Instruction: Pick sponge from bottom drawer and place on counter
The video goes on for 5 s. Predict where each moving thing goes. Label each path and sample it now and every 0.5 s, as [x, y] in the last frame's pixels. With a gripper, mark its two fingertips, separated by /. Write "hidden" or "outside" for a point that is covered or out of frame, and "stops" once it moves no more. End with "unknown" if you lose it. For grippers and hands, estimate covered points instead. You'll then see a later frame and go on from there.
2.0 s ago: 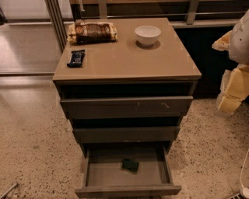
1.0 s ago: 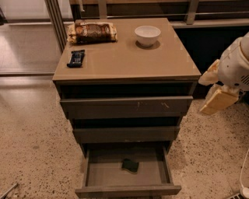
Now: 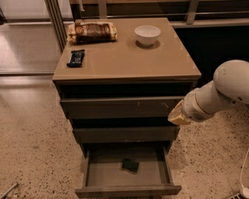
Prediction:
robot gripper: [169, 116]/[169, 121] [169, 118]/[169, 123] [163, 128]/[162, 133] [154, 140]/[153, 144] [148, 149]/[148, 152] [148, 155]/[148, 158] [150, 158]/[150, 161] [147, 163]/[147, 167] [144, 164]/[143, 168] [140, 165]/[140, 168] [137, 163]/[136, 167]

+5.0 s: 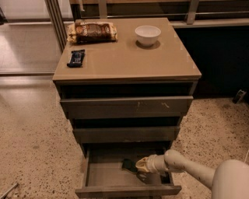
robot gripper: [137, 163]/[136, 167] [134, 160]/[132, 169] [135, 153]/[129, 178] [133, 154]/[128, 177] [132, 155]/[126, 177] [130, 157]/[125, 175] [128, 161]/[125, 172] [128, 161]/[126, 173] [128, 162]/[126, 174] [128, 161]/[127, 174] [130, 157]/[129, 171]

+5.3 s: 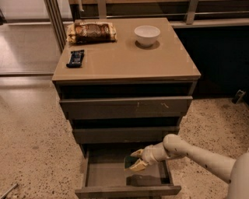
green and yellow sponge: [134, 163] [133, 162] [133, 162] [129, 153] [124, 140] [119, 130] [120, 124] [129, 103] [132, 93] [133, 85] [137, 69]
robot gripper: [131, 155]/[130, 169] [130, 154]/[128, 168] [129, 153]/[127, 167] [125, 143]/[123, 158] [118, 129]/[117, 146] [112, 120]/[111, 137] [114, 114]/[113, 132] [123, 91]/[121, 109] [127, 81]/[124, 99] [130, 72]/[124, 91] [136, 57]/[128, 74]

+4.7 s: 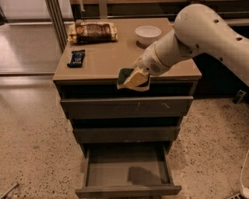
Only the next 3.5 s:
green and yellow sponge: [133, 80] [137, 67] [140, 59] [138, 60] [137, 61] stops
robot gripper: [132, 66]/[124, 85] [136, 55]/[129, 71] [137, 49]/[131, 63] [136, 50]/[130, 63] [136, 52]/[129, 64] stops

